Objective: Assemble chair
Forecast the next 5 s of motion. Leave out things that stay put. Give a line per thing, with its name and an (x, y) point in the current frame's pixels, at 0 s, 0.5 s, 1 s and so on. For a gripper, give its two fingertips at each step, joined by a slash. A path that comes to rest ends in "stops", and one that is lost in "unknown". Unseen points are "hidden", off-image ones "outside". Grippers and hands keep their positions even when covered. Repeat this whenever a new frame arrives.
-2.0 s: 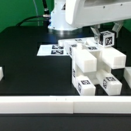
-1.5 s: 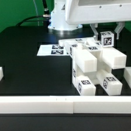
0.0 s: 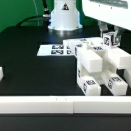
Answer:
gripper: (107, 38)/(114, 41) (105, 37)/(118, 42) (100, 38)/(123, 42) (99, 40)/(126, 40) (99, 41)/(125, 39) (107, 41)/(118, 40) (106, 41)/(117, 41) (107, 40)/(117, 42) (108, 40)/(116, 43) (104, 38)/(122, 44) (100, 40)/(125, 42)

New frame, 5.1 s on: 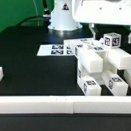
gripper: (100, 40)/(126, 42) (99, 42)/(126, 40) (103, 42)/(119, 40) (105, 42)/(116, 41) (105, 41)/(116, 42) (107, 40)/(116, 43) (105, 39)/(120, 43) (100, 41)/(126, 42) (100, 42)/(126, 41) (102, 43)/(122, 40) (107, 42)/(118, 41)

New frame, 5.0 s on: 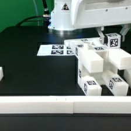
gripper: (107, 42)/(118, 41) (106, 42)/(117, 42) (108, 41)/(117, 43) (106, 40)/(120, 44) (103, 40)/(128, 43) (100, 42)/(127, 41) (100, 44)/(124, 40) (105, 44)/(119, 41) (106, 43)/(117, 42) (105, 43)/(117, 43) (107, 43)/(116, 44)

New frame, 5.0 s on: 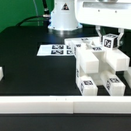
white chair assembly: (98, 64) (98, 64) (98, 64) (98, 64) (99, 64) (98, 64) (97, 64) (95, 63) stops
gripper: (107, 43)/(116, 44) (104, 42)/(121, 45) (100, 42)/(126, 43) (99, 44)/(125, 42) (103, 45)/(122, 41) (108, 44)/(117, 43) (105, 44)/(116, 44) (105, 44)/(116, 45) (98, 44)/(123, 45) (99, 34)/(126, 34) (99, 31)/(125, 31)

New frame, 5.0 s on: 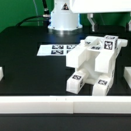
white cube nut with markers: (110, 43) (110, 43) (110, 43) (110, 43) (110, 43) (110, 43) (110, 44) (113, 45) stops
white chair assembly: (94, 64) (94, 64) (94, 64) (94, 64) (94, 64) (94, 64) (94, 64) (97, 67) (98, 68) stops
gripper: (99, 31)/(125, 31) (101, 28)/(125, 27) (101, 28)/(124, 28) (104, 33)/(124, 33) (103, 37)/(123, 37) (98, 40)/(119, 41) (98, 41)/(119, 41) (94, 45)/(115, 44) (94, 45)/(115, 45) (95, 51)/(115, 51) (95, 52)/(116, 51)

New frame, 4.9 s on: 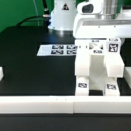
gripper: (95, 51)/(115, 51) (97, 54)/(117, 53) (98, 53)/(118, 53) (98, 52)/(119, 51) (101, 50)/(121, 50) (100, 53)/(120, 53) (99, 54)/(118, 53) (96, 54)/(115, 54) (96, 54)/(115, 54) (94, 56)/(114, 56) (100, 56)/(108, 56)

